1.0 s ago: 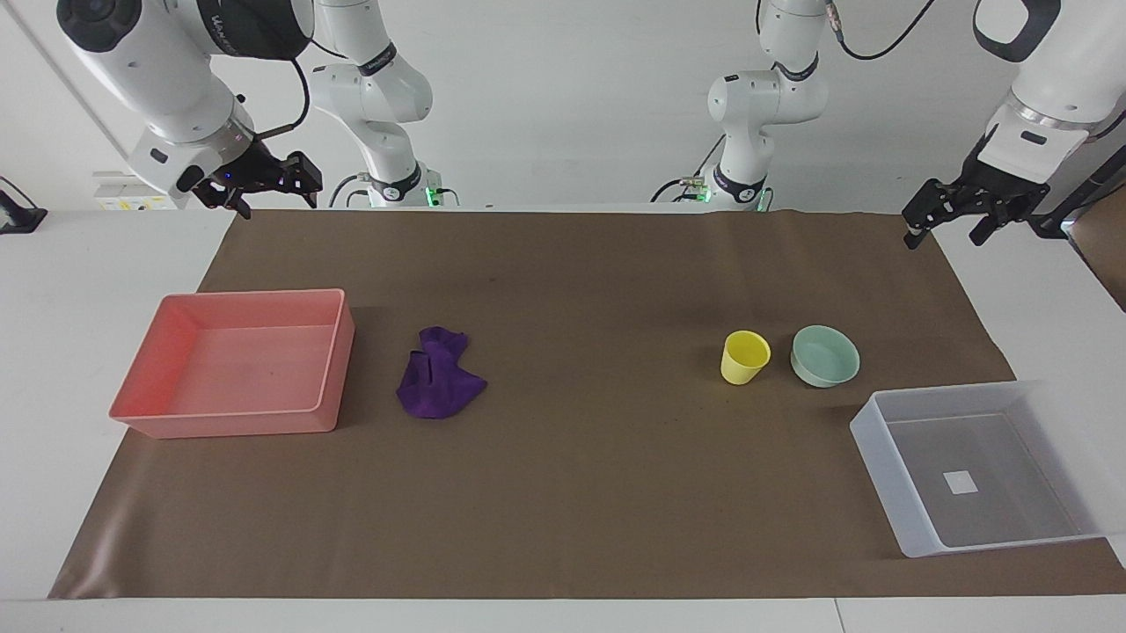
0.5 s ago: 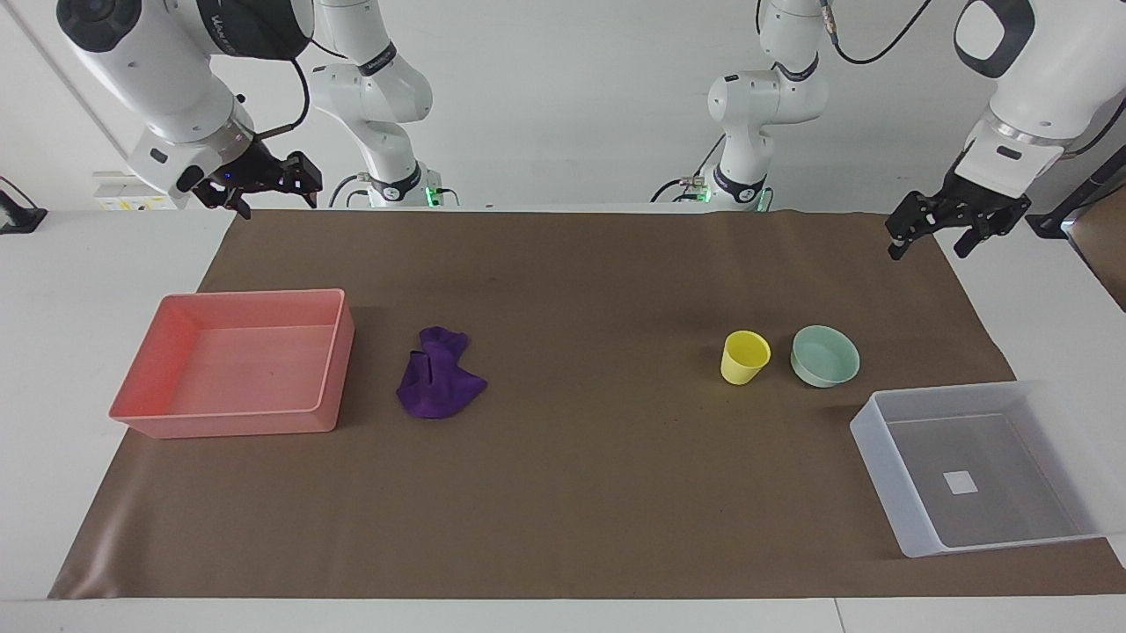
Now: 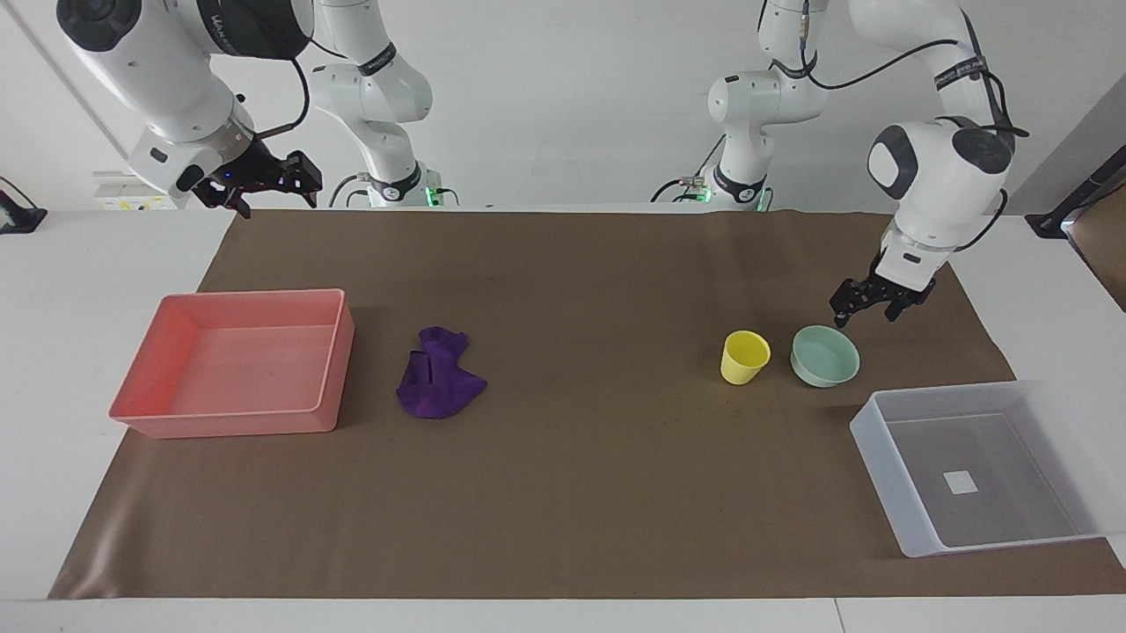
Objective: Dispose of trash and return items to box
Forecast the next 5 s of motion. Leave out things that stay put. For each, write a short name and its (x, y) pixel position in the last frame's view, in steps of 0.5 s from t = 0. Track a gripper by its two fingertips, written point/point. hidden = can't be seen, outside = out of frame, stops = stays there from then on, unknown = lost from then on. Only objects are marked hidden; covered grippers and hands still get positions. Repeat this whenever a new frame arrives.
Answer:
purple cloth: (440, 375) (440, 375) (440, 375) (440, 375) (437, 373) (431, 364) (336, 329) (259, 322) (268, 340) (281, 359) (281, 359)
pale green bowl: (825, 355) (823, 358) (818, 362) (824, 350) (872, 363) (962, 437) (961, 487) stops
robot's left gripper: (842, 325)/(888, 319) (830, 367)/(856, 363) (844, 364)/(846, 364) (852, 348)/(853, 347) (901, 330)/(902, 330) (990, 426)/(992, 426) (986, 473)/(991, 471) (975, 439)/(1015, 424) (794, 347)/(844, 342) (753, 351)/(788, 347) (768, 357)/(770, 356)
robot's right gripper: (250, 212)/(311, 203) (250, 210)/(313, 200) (350, 311)/(408, 298) (408, 389)/(458, 378) (430, 393)/(451, 389) (422, 377)/(427, 376) (325, 342)/(331, 342) (243, 334)/(248, 334) (250, 356)/(266, 355) (234, 356)/(282, 351) (249, 316)/(307, 307)

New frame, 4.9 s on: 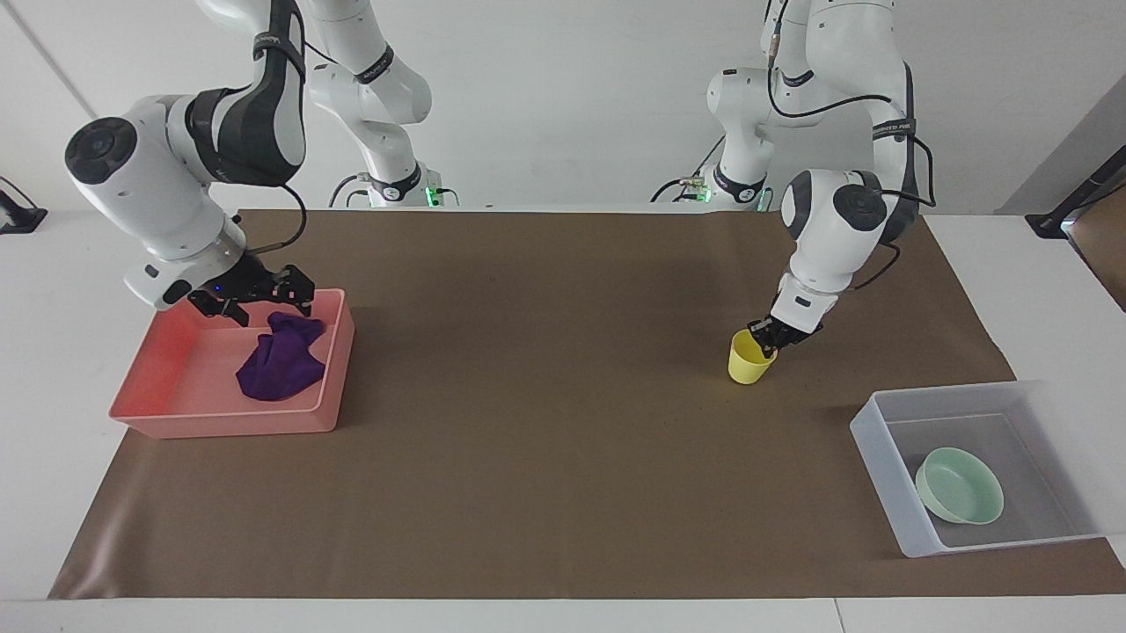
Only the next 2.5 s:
yellow cup: (751, 355) (850, 365) (949, 434) (975, 480) stops
robot's left gripper: (766, 356)/(770, 355) (849, 350)/(851, 349) (984, 431)/(986, 430) (988, 473)/(996, 467) (961, 402)/(1002, 384) (881, 284)/(936, 274)
robot's right gripper: (247, 323)/(304, 315) (234, 264)/(297, 258) (233, 218)/(297, 213) (230, 218)/(291, 216) (242, 221)/(303, 218) (239, 228)/(300, 226)

